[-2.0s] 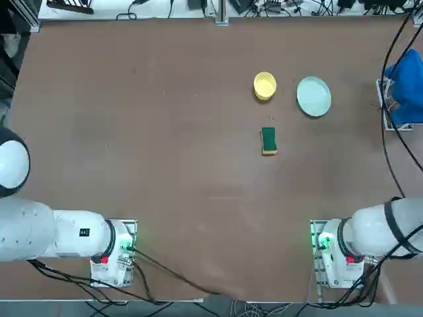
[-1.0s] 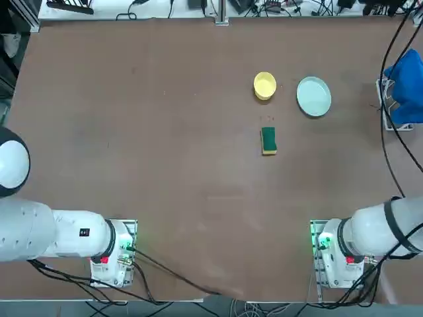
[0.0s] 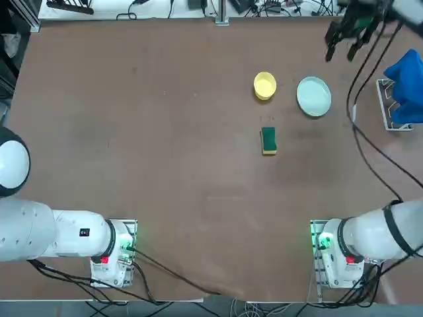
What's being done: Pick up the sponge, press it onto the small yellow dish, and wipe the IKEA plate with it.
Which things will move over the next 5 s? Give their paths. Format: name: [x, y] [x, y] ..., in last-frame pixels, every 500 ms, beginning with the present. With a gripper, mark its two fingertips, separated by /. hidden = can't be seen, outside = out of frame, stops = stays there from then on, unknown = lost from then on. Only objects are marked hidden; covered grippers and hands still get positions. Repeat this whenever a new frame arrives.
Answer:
right gripper: [328, 61]/[350, 60] [301, 90]/[321, 90] [284, 108]/[302, 108] [273, 120]/[291, 119] [266, 128]/[284, 128] [263, 136]/[280, 136] [262, 140]/[278, 140] [261, 142]/[277, 142] [262, 143]/[276, 143] [264, 140]/[275, 140] [266, 137]/[274, 137]

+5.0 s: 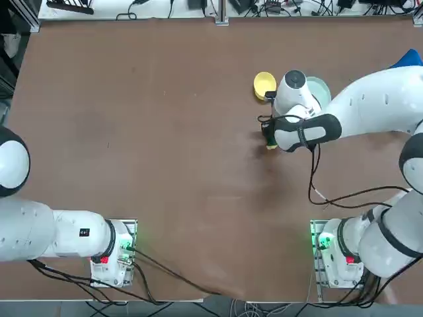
green and yellow sponge: [270, 136] [273, 128] [274, 100] [274, 85] [273, 75] [271, 78] [270, 81] [269, 84] [267, 86] stops
right gripper: [266, 137]/[274, 137] [269, 129]/[277, 129] [270, 100]/[278, 100] [270, 85]/[278, 86] [269, 75]/[277, 76] [268, 78]/[275, 79] [266, 81]/[274, 81] [265, 84]/[273, 84] [264, 86]/[271, 87] stops

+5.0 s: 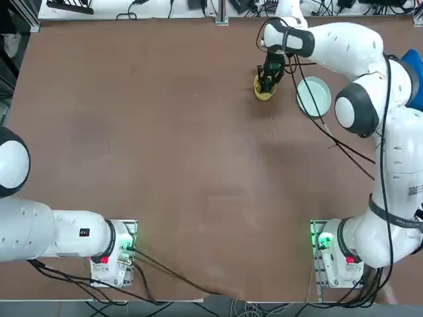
green and yellow sponge: [266, 89] [266, 89] [266, 89] [266, 87] [265, 80] [276, 76] [290, 72] [303, 75] [311, 92] [313, 99] [316, 100]
right gripper: [262, 89]/[270, 89] [262, 89]/[270, 90] [262, 89]/[270, 90] [262, 87]/[270, 88] [262, 79]/[269, 80] [272, 75]/[279, 76] [286, 73]/[293, 74] [299, 76]/[306, 78] [307, 94]/[314, 95] [309, 101]/[316, 102] [313, 102]/[319, 104]

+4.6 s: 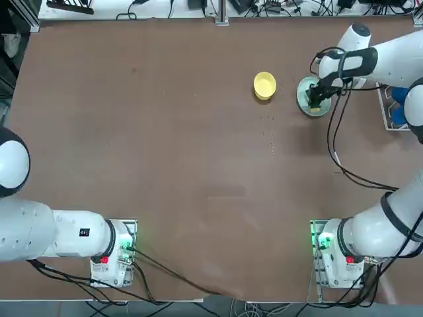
green and yellow sponge: [313, 101] [316, 100] [320, 99] [318, 96] [312, 91] [307, 92] [302, 94] [305, 97] [313, 100] [318, 100] [320, 93]
right gripper: [310, 103]/[317, 104] [313, 102]/[320, 104] [317, 101]/[323, 103] [315, 98]/[321, 100] [308, 93]/[315, 94] [303, 93]/[310, 94] [299, 96]/[305, 97] [302, 100]/[308, 101] [309, 103]/[315, 104] [314, 102]/[320, 103] [316, 95]/[323, 97]

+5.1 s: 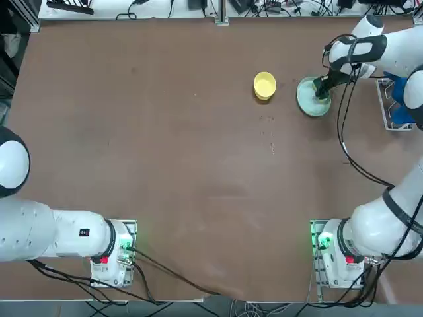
green and yellow sponge: [320, 91] [312, 90] [306, 90] [305, 94] [310, 99] [315, 95] [319, 88] [308, 85] [295, 87] [276, 104] [261, 120]
right gripper: [317, 93]/[323, 94] [309, 92]/[315, 93] [303, 92]/[309, 93] [301, 96]/[308, 98] [306, 101]/[312, 103] [311, 97]/[317, 98] [315, 90]/[322, 91] [304, 86]/[311, 88] [291, 88]/[299, 89] [272, 104]/[280, 105] [257, 121]/[266, 121]

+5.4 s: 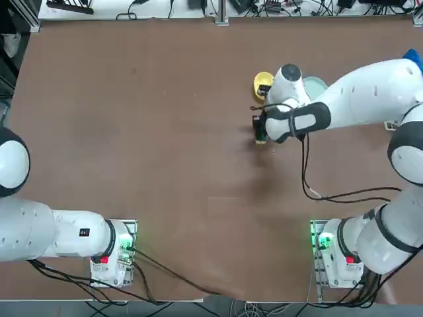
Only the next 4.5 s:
green and yellow sponge: [260, 132] [262, 140] [263, 146] stops
right gripper: [256, 133]/[265, 133] [258, 142]/[267, 142] [259, 148]/[268, 148] [258, 150]/[270, 150] [256, 147]/[273, 147] [256, 140]/[274, 139] [264, 103]/[282, 105] [279, 59]/[299, 64] [302, 33]/[322, 38] outside

